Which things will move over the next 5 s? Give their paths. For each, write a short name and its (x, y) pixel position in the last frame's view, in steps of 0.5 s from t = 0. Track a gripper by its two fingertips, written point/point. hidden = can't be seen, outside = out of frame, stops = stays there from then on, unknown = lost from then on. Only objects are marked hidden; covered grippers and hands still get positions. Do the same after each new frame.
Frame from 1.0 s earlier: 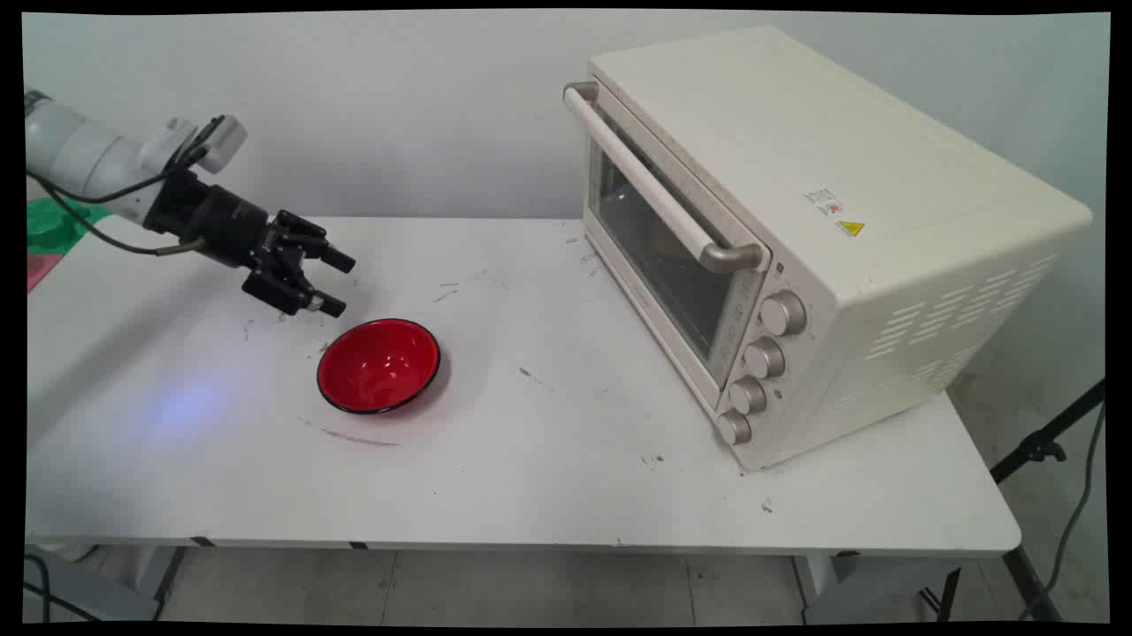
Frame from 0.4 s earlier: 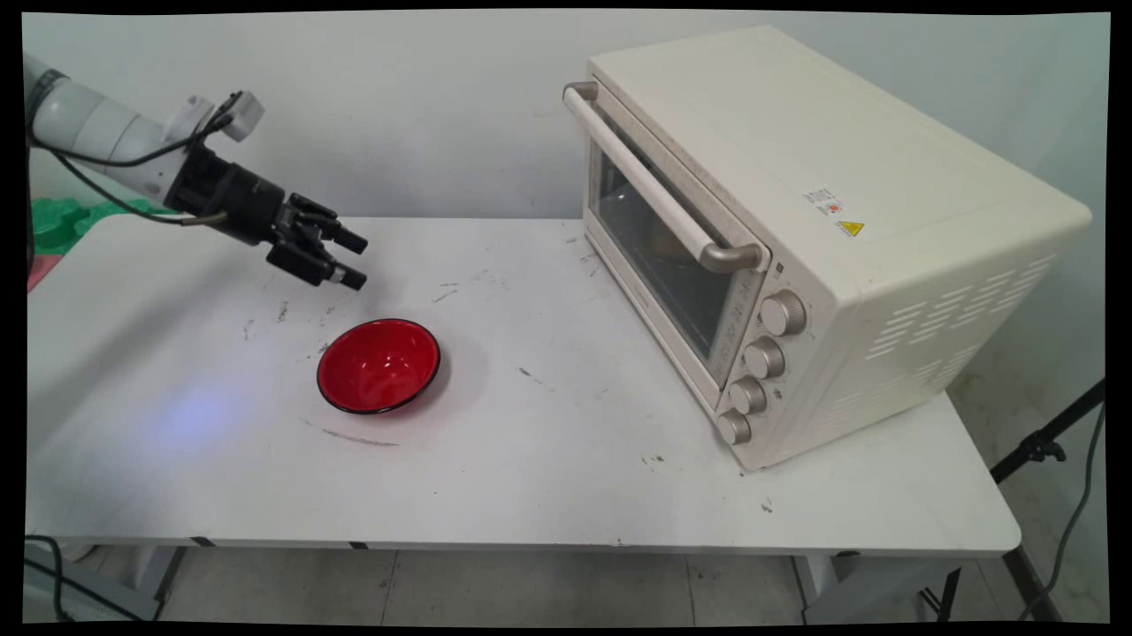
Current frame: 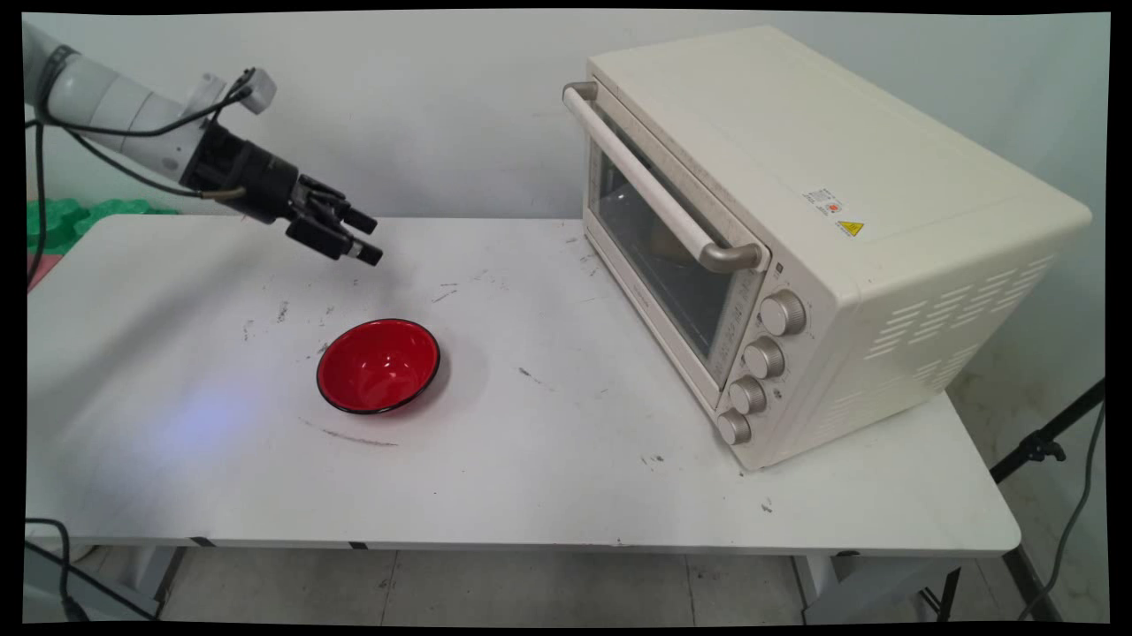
black two-finger gripper: (379, 258)/(373, 226) (394, 231)/(385, 199) (414, 203)/(402, 170) (439, 171)/(422, 133) (472, 141)/(452, 102) (507, 113)/(484, 73) (557, 95)/(534, 56) (592, 91)/(571, 65) (616, 112)/(596, 89) (635, 130)/(618, 111) (640, 142)/(624, 125)

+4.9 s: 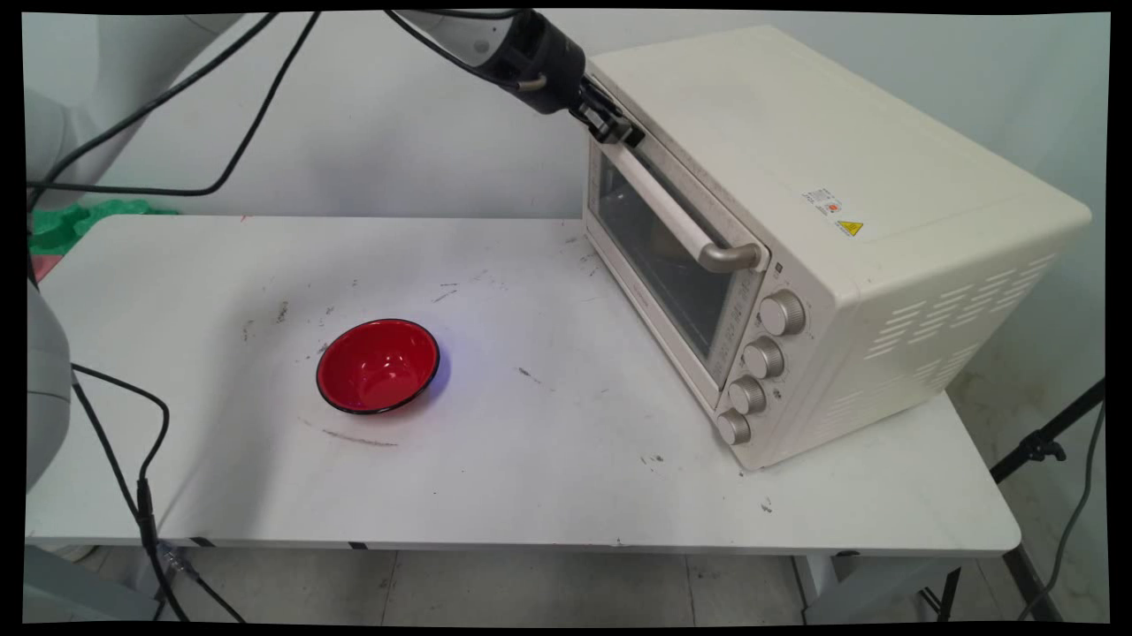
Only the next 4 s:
oven door with glass window and handle: (660, 237) (656, 238) (647, 242) (636, 246) (622, 253) (608, 260) (596, 268) (584, 281) (573, 293)
black two-finger gripper: (640, 140)/(624, 122) (639, 150)/(624, 132) (621, 162)/(608, 145) (601, 174)/(589, 159) (581, 187)/(569, 173) (565, 201)/(554, 187) (549, 217)/(538, 202) (527, 238)/(517, 223) (505, 259)/(496, 244)

